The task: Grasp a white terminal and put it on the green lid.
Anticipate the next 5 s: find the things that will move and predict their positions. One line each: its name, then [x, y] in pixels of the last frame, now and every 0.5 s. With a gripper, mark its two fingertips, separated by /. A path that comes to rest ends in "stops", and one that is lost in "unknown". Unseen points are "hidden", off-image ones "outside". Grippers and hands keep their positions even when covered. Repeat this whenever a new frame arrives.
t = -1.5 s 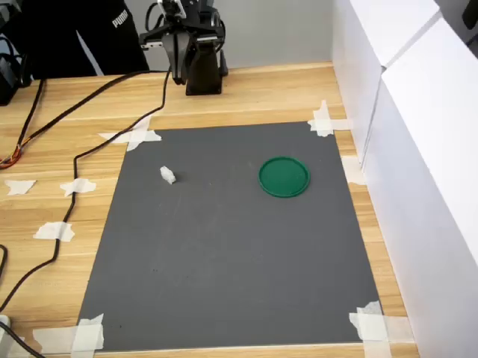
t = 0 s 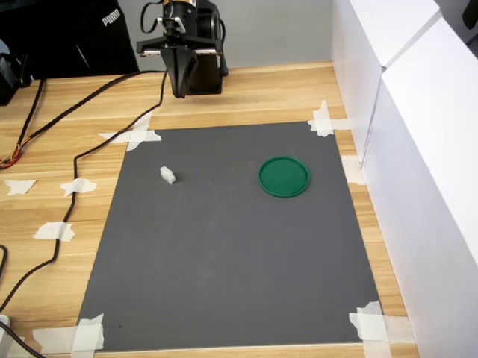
gripper: [180, 96]/[180, 96] [165, 88]/[165, 88] [167, 93]/[167, 93] [191, 91]/[185, 94] [181, 85]/[138, 102] [160, 114]/[119, 134] [172, 125]/[134, 147] [174, 140]/[138, 162] [181, 147]/[149, 170] [182, 161]/[151, 184] [181, 167]/[155, 186]

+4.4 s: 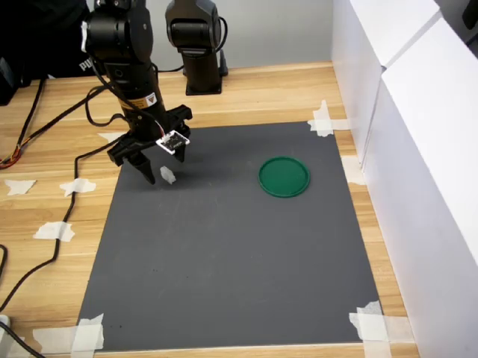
white terminal: [168, 175] [168, 175] [168, 175] [169, 170] [186, 144] [251, 126] [279, 151] [288, 167] [285, 170] stops
gripper: [182, 158]/[150, 182] [183, 165]/[154, 187] [175, 172]/[162, 181] [173, 170]/[168, 173] [181, 140]/[175, 144] [258, 117]/[255, 122] [282, 146]/[280, 151] [285, 165]/[282, 170] [294, 147]/[278, 171] [276, 81]/[271, 84] [187, 50]/[187, 50]

